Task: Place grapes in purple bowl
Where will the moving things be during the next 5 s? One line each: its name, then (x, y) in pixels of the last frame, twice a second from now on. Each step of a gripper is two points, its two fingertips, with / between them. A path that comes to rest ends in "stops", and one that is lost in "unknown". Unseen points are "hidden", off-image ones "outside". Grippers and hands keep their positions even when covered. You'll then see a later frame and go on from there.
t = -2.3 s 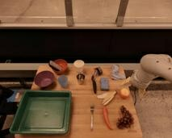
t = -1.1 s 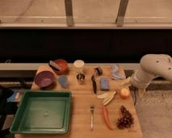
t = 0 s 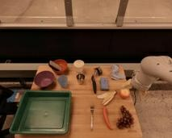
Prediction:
bunch of dark grapes: (125, 119) (125, 119) (125, 119) (125, 119) (125, 119) (126, 116) (125, 104) (116, 90) (100, 82) (88, 75) (84, 74)
robot's right gripper: (124, 88)/(144, 97) (122, 98)/(142, 107) (119, 108)/(139, 117) (121, 114)/(141, 122) (127, 120)/(135, 123) (131, 118)/(133, 118) (132, 103)/(134, 104) (122, 85)/(123, 86) (100, 75)/(101, 75) (93, 73)/(94, 73) (93, 72)/(94, 72)

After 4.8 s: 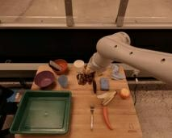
bunch of dark grapes: (87, 75) (80, 72) (67, 71) (54, 71) (48, 71) (47, 72) (44, 75) (42, 74) (38, 70) (38, 70) (38, 71)
robot's right gripper: (93, 73)/(94, 73) (86, 68)/(88, 68) (72, 67)/(74, 67) (59, 66)/(60, 66) (52, 66)/(54, 66) (52, 67)/(53, 66) (49, 71)/(50, 71) (47, 69)/(48, 69) (41, 66)/(43, 65) stops

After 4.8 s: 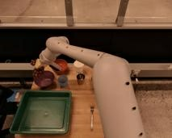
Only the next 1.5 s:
bunch of dark grapes: (38, 70) (40, 73) (41, 76) (43, 79)
robot's right gripper: (42, 66)/(43, 65) (39, 66)/(46, 65) (35, 67)/(51, 64) (35, 67)/(51, 64)

